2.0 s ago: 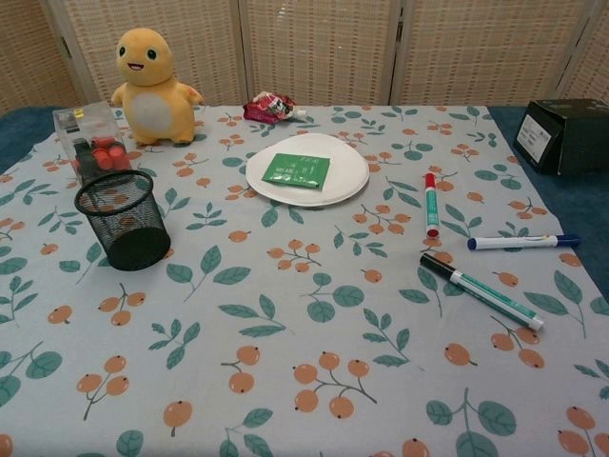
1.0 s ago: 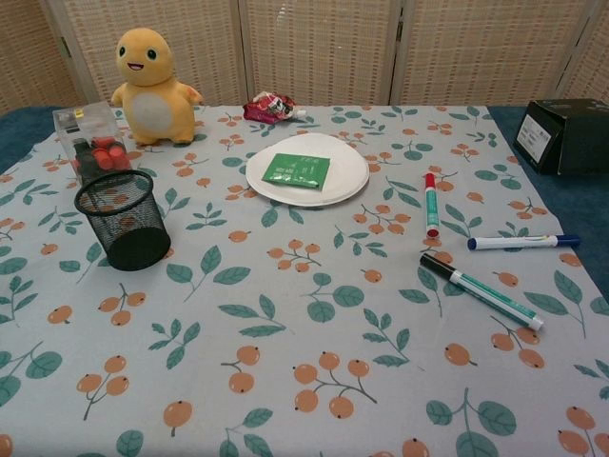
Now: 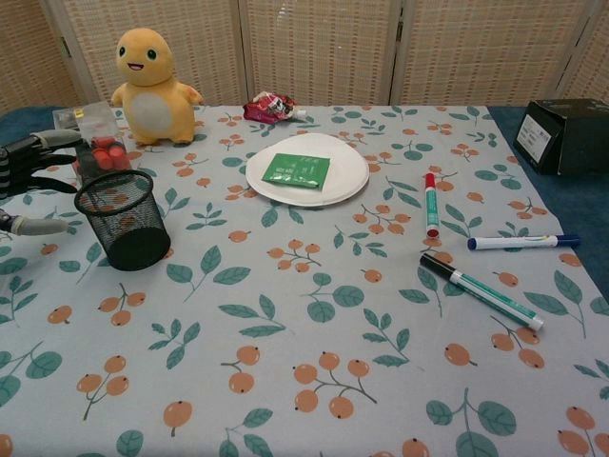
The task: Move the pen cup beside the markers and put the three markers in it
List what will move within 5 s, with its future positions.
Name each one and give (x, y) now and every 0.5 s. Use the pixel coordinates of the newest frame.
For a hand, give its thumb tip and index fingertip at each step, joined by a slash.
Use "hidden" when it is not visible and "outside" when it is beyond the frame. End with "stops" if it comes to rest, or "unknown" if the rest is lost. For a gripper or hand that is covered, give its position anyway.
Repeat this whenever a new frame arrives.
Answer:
black mesh pen cup: (124, 220) (126, 220) (135, 221) (143, 225) (134, 216) (198, 214) (283, 227) (341, 259) (353, 262) (339, 251) (342, 259)
left robot hand: (66, 226)/(80, 137) (99, 234)/(110, 155) (136, 248)/(148, 165) (156, 236)/(167, 167) (149, 231)/(152, 166) (218, 235)/(226, 160) (304, 248)/(312, 172) (363, 284)/(366, 208) (378, 288)/(377, 205) (365, 277)/(360, 175) (367, 288)/(361, 177)

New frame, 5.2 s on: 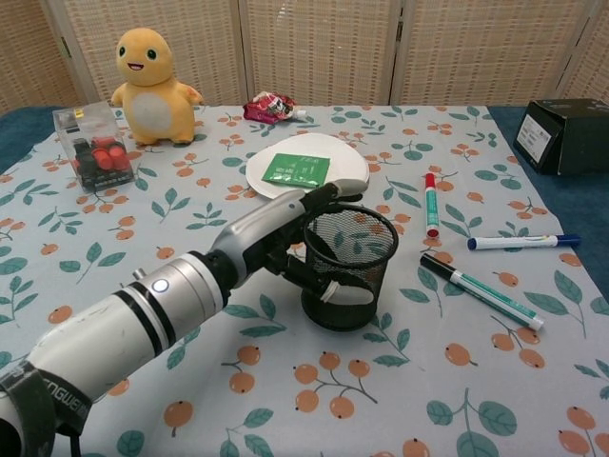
left robot hand: (372, 297)/(366, 187) (351, 288)/(353, 168) (249, 243)/(265, 112) outside outside outside outside outside outside outside outside
right robot hand: outside outside outside outside outside outside (599, 221)/(573, 186) (551, 232)/(533, 207) (507, 241)/(491, 219) (492, 242)/(476, 226) (490, 248)/(478, 232)

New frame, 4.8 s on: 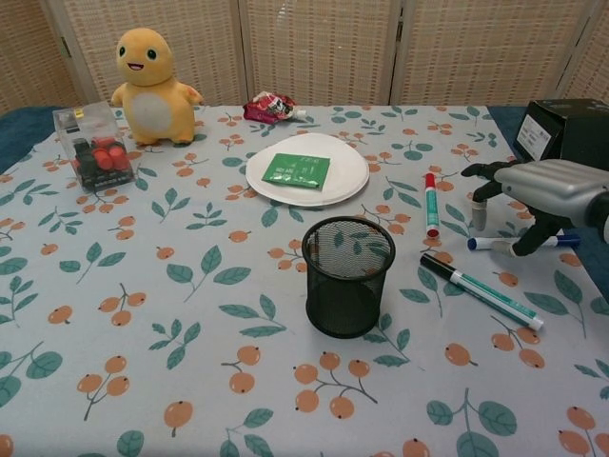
blue-capped marker: (523, 242) (522, 241) (520, 223) (490, 176) (406, 124) (322, 160) (328, 217) (333, 262) stops
right robot hand: (492, 247)/(479, 228) (489, 250)/(478, 235) (487, 231)/(480, 214) (464, 167)/(460, 146) (389, 93)/(391, 64) (301, 128)/(310, 105) (315, 190)/(318, 156) (380, 201)/(363, 97) (476, 170)/(430, 121) (496, 197)/(456, 169) (475, 214)/(442, 197)

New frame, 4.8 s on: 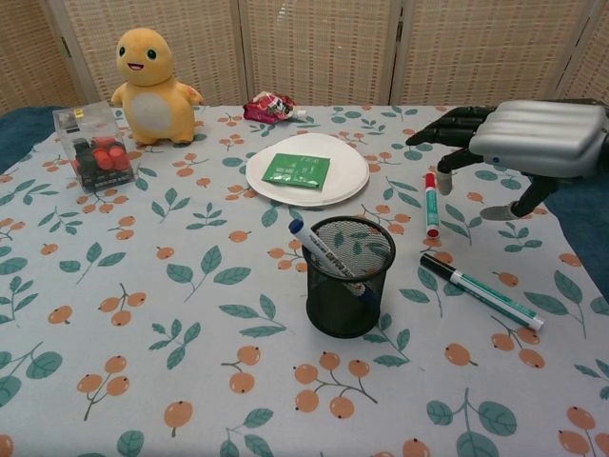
red-capped marker: (431, 205) (431, 205) (431, 205) (431, 205) (435, 206) (437, 199) (402, 167) (367, 96) (371, 141) (374, 194) (359, 267)
right robot hand: (481, 213)/(445, 193) (462, 217)/(435, 204) (449, 220)/(427, 212) (444, 224)/(424, 216) (441, 228)/(426, 220) (439, 219)/(424, 213) (414, 166)/(398, 155) (380, 63)/(364, 53) (383, 99)/(366, 90) (384, 154)/(368, 147) (407, 212)/(362, 129)

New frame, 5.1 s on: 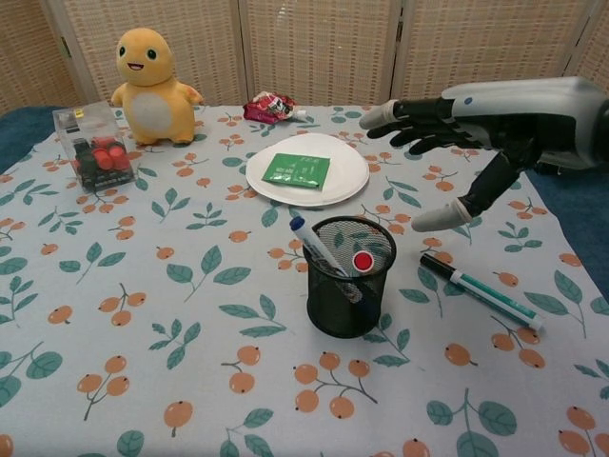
black-capped marker: (481, 291) (481, 291) (481, 291) (481, 291) (481, 290) (473, 274) stops
right robot hand: (414, 225)/(362, 123) (522, 219)/(473, 114) (549, 271)/(517, 169) (531, 308)/(504, 211) (522, 318)/(494, 224) (518, 277)/(493, 195) (500, 278)/(456, 218) (470, 279)/(441, 249) (468, 276)/(447, 254) (473, 284)/(452, 265) (465, 283)/(450, 268)

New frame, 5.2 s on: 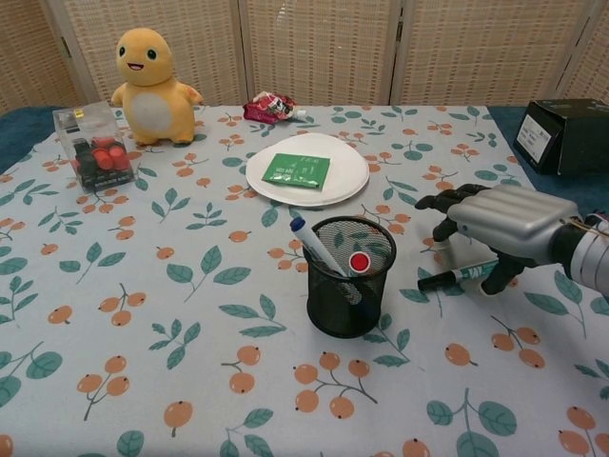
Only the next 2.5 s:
black-capped marker: (473, 272) (454, 218) (383, 157) (332, 173) (325, 213) (333, 239)
right robot hand: (462, 283)/(449, 268) (440, 228)/(432, 209) (374, 162)/(376, 138) (323, 178)/(329, 154) (403, 146)/(413, 119) (557, 52)/(572, 20)

